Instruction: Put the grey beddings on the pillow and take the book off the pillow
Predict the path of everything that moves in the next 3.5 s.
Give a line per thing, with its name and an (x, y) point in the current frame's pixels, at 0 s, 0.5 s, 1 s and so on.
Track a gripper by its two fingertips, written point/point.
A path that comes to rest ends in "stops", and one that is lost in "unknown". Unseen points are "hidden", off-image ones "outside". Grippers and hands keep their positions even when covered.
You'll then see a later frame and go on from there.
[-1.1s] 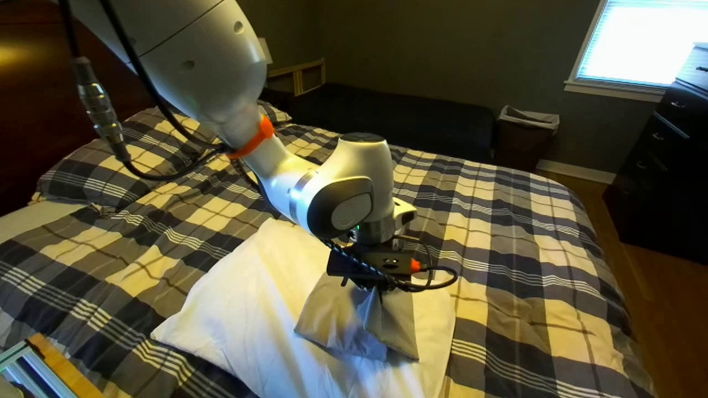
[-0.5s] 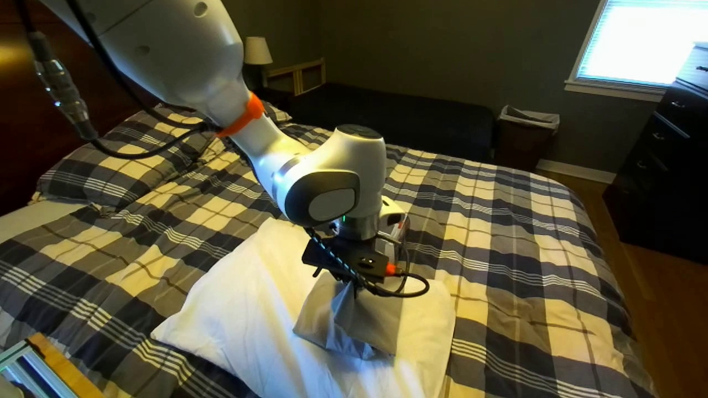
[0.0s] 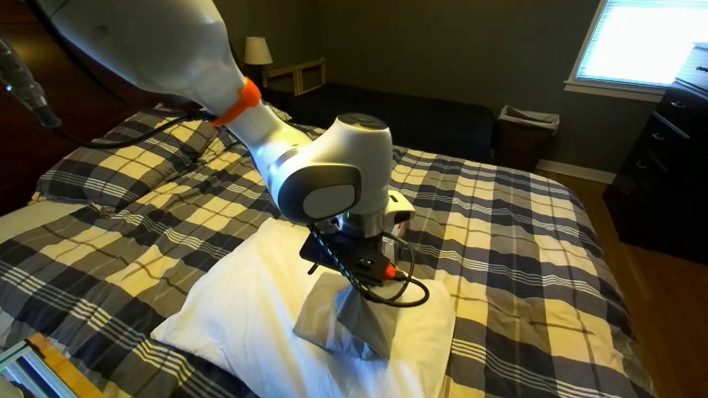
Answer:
gripper: (362, 292)/(359, 291) (378, 285)/(375, 284) (379, 282)/(376, 281) (359, 283)/(356, 283) (339, 299)/(327, 296) (346, 291)/(312, 285) (358, 277)/(320, 272) (369, 267)/(330, 264)

